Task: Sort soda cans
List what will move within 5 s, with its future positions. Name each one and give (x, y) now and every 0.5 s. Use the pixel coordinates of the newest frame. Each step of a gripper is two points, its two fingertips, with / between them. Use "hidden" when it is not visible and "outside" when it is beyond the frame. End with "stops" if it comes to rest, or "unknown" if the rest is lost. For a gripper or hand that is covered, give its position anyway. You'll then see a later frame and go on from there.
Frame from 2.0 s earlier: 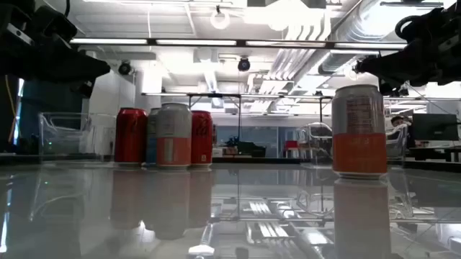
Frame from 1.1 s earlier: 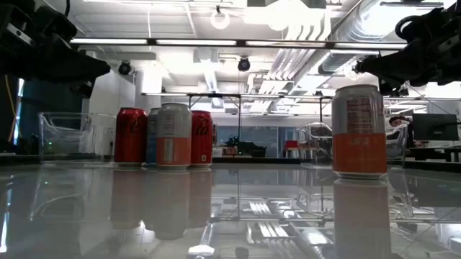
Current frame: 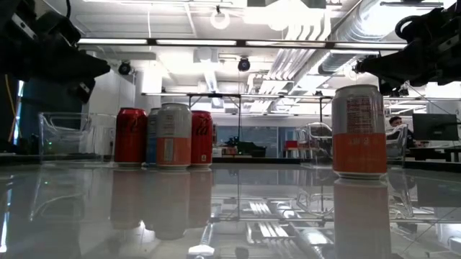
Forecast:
silver and orange soda can: (174, 136) (174, 136) (174, 136) (174, 136) (174, 136) (174, 136) (174, 136) (179, 126) (194, 70) (174, 0) hidden
robot's left gripper: (108, 68)/(107, 66) outside (186, 12)/(185, 7) (189, 78)/(188, 70) (184, 109)/(184, 109) (178, 117)/(178, 115) (177, 126)/(172, 124) (178, 120)/(173, 117) (203, 60)/(199, 48) outside outside

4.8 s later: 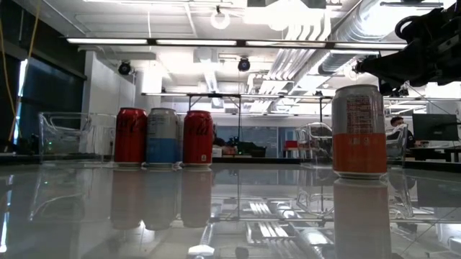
robot's left gripper: outside outside outside outside outside outside outside outside (190, 15)/outside (184, 19)/outside (171, 28)/(174, 2)
robot's right gripper: (364, 66)/(364, 66) (364, 66)/(364, 66) (364, 66)/(364, 66) (364, 66)/(364, 66) (364, 66)/(364, 66) (364, 66)/(364, 66) (364, 66)/(364, 66) (364, 66)/(364, 66) (368, 29)/(368, 30) (358, 23)/(353, 35) (344, 34)/(334, 53)

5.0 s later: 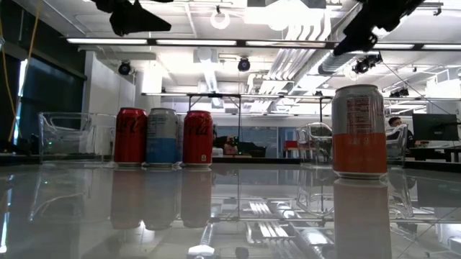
silver and orange soda can: (359, 132) (358, 132) (357, 132) (359, 131) (361, 132) (351, 103) (281, 68) (171, 29) (118, 65) (65, 101) (65, 101)
robot's left gripper: (171, 28)/(174, 2) (168, 29)/(168, 1) (168, 29)/(168, 1) (168, 28)/(169, 1) (167, 26)/outside (167, 26)/outside outside outside outside outside outside
robot's right gripper: (344, 34)/(334, 53) (355, 70)/(335, 91) (359, 104)/(336, 115) (358, 106)/(339, 117) (361, 108)/(340, 122) (363, 112)/(344, 119) outside/(290, 18) outside outside/(136, 49) outside/(91, 10) outside

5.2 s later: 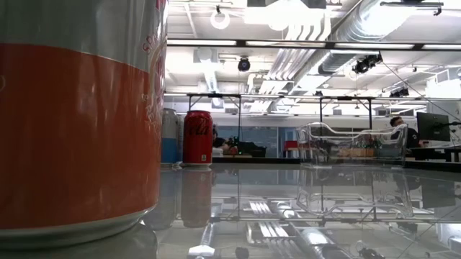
silver and orange soda can: (65, 101) (65, 101) (65, 101) (65, 101) (75, 78) hidden hidden hidden hidden hidden hidden
robot's left gripper: outside outside outside (148, 52)/outside (136, 51)/outside outside outside outside outside outside outside
robot's right gripper: outside (439, 31)/(430, 42) (451, 35)/(437, 51) (449, 30)/(435, 48) (451, 27)/(435, 49) outside/(410, 27) outside/(374, 18) outside/(370, 19) outside/(370, 20) outside/(371, 21) outside/(370, 10)

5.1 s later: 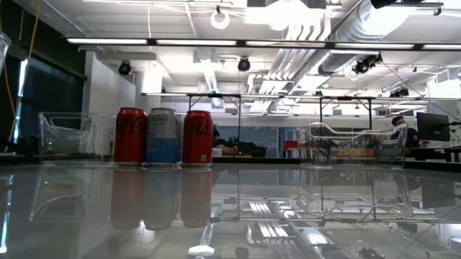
red Coca-Cola can: (198, 139) (198, 139) (198, 139) (198, 139) (198, 139) (198, 139) (209, 125) (228, 102) (266, 103) (317, 119) (314, 129)
robot's left gripper: outside outside (117, 30)/(111, 5) (137, 45)/(144, 27) (143, 40)/(151, 22) stops
robot's right gripper: outside/(371, 6) (301, 96)/(289, 76) (227, 84)/(233, 93) (199, 72)/(208, 79) (192, 101)/(202, 107) (189, 111)/(199, 117) (191, 114)/(199, 118) (202, 87)/(212, 92) (286, 70)/(297, 75) (307, 100)/(320, 103) (299, 122)/(312, 124)

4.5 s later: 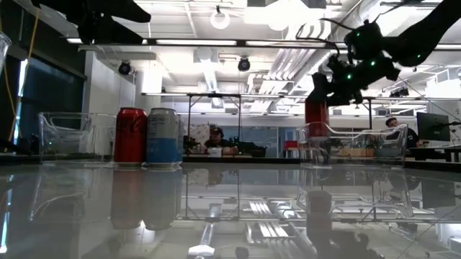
red Coca-Cola can: (317, 119) (314, 129) (310, 140) stops
robot's right gripper: (307, 100)/(320, 103) (299, 122)/(312, 124) (297, 125)/(310, 127) (296, 130)/(309, 131) (298, 132)/(310, 132) (300, 112)/(313, 112) (320, 102)/(326, 107) (356, 138)/(361, 137) (364, 138)/(368, 137) (330, 137)/(333, 137) (316, 133)/(319, 132)

